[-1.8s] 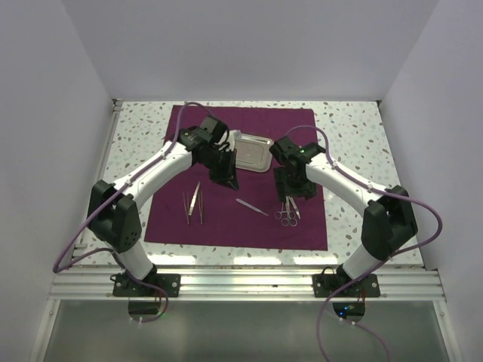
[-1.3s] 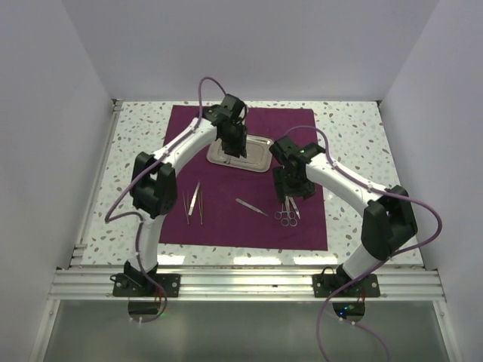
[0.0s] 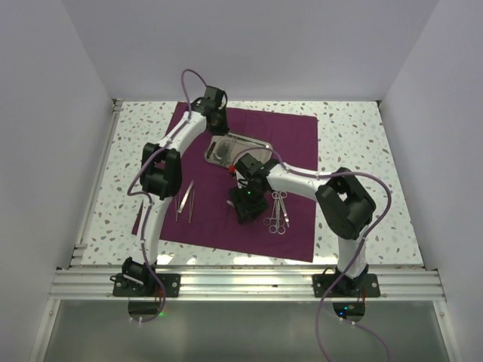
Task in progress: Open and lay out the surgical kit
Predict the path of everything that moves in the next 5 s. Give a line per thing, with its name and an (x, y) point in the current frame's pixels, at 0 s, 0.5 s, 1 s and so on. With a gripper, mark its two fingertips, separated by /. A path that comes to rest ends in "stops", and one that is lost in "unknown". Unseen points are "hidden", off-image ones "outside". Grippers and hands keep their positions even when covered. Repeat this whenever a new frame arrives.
steel scalpel handle: (232, 152) (231, 152) (229, 153) (230, 154) (230, 155) (230, 155) (230, 155) (230, 157) (230, 158) (233, 159) (237, 160)
robot's left gripper: (225, 135)/(228, 134) (225, 134)/(227, 134) (232, 135)/(235, 135) (238, 136)/(241, 136) (231, 128)/(234, 128) (230, 133)/(234, 133) (232, 134)/(233, 134) (233, 135)/(233, 135) (238, 129)/(238, 129) (234, 131)/(234, 131) (232, 149)/(237, 149)
robot's right gripper: (240, 222)/(252, 218) (223, 230)/(233, 227) (270, 189)/(284, 187) (277, 202)/(291, 200) (277, 203)/(291, 200) (277, 202)/(290, 200) (277, 202)/(290, 200) (274, 199)/(285, 197) (272, 196)/(282, 195) (273, 195)/(282, 194) (262, 184)/(283, 182)

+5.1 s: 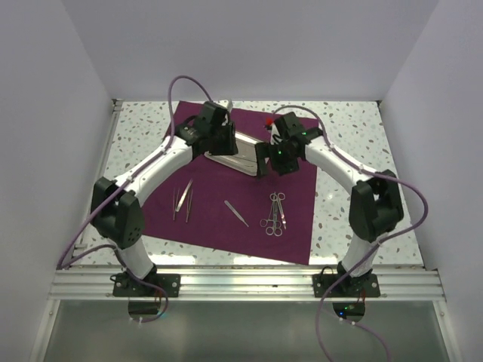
steel scalpel handle: hidden (224, 148) (225, 147) (225, 148) (224, 147) (223, 146) (223, 146) (222, 145) (225, 145) (230, 150) (234, 153)
robot's left gripper: (229, 151)/(237, 151) (221, 155)/(227, 155) (215, 157)/(219, 157) (208, 162)/(211, 162) (205, 160)/(208, 159) (204, 159)/(206, 159) (200, 158)/(203, 158) (190, 165)/(193, 165) (185, 170)/(188, 170) stops
robot's right gripper: (258, 177)/(279, 174) (244, 157)/(263, 153) (242, 162)/(260, 158) (245, 171)/(257, 167) (252, 167)/(252, 167) (251, 166)/(251, 166) (238, 169)/(250, 166) (238, 169)/(250, 165) (241, 169)/(252, 166) (250, 156)/(261, 155) (244, 151)/(255, 150)

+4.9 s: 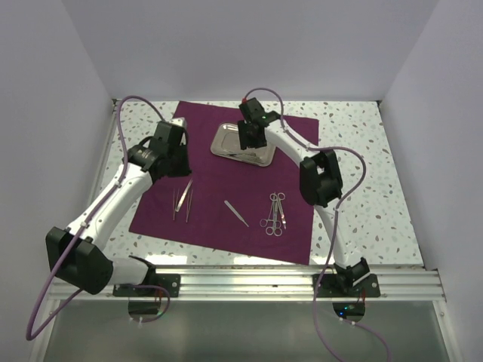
robot's right gripper: (244, 149)/(255, 147) (235, 155)/(246, 152) (238, 152)/(249, 148) (235, 151)/(247, 145) (231, 149)/(241, 144) (242, 150)/(242, 150) (247, 150)/(247, 150) (241, 138)/(259, 133) (259, 162)/(276, 156) (255, 156)/(271, 150) (247, 152)/(250, 151)

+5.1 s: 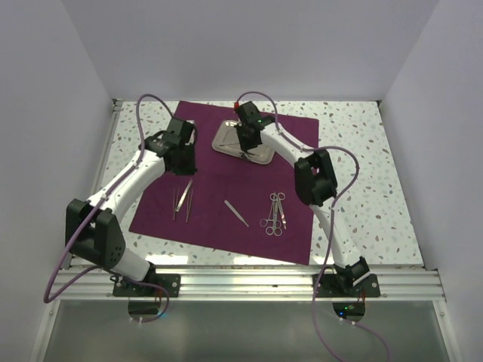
steel scalpel handle: (244, 152) (244, 152) (246, 149) (239, 203) (243, 216) stops
steel scalpel handle: (234, 144) (232, 145) (232, 146) (233, 146) (233, 146) (233, 146) (233, 146) (234, 146) (242, 149) (239, 153) (231, 151)
robot's left gripper: (190, 173)/(193, 173) (191, 171)/(193, 171) (191, 167)/(193, 167) (188, 166)/(192, 166) (191, 160)/(195, 159) (210, 132)/(221, 134) (226, 141)/(238, 146) (224, 144)/(238, 149) (231, 153)/(236, 154) (237, 155)/(237, 155) (230, 161)/(230, 161)
robot's right gripper: (245, 150)/(245, 150) (243, 150)/(243, 150) (248, 154)/(248, 154) (243, 211)/(243, 211) (239, 223)/(251, 220) (262, 201)/(278, 196) (292, 212)/(310, 209) (293, 213)/(310, 210) (292, 213)/(309, 210) (293, 215)/(309, 211) (290, 199)/(307, 197)

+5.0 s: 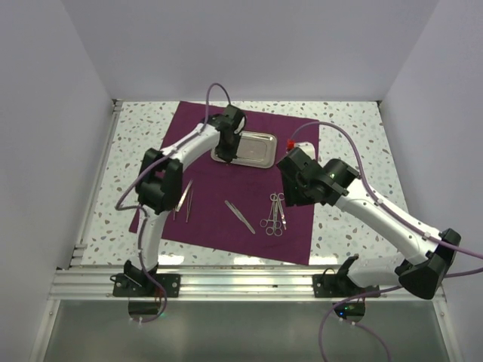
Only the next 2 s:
steel scalpel handle: (230, 151) (228, 190) (232, 208) (237, 221) (238, 222)
robot's left gripper: (230, 161)/(230, 161) (225, 203)/(225, 203) (233, 224)/(233, 224) (234, 215)/(248, 215) (192, 134)/(213, 133)
robot's right gripper: (290, 199)/(307, 197) (283, 191)/(298, 190) (294, 204)/(309, 204) (290, 205)/(319, 207) (285, 163)/(315, 165)

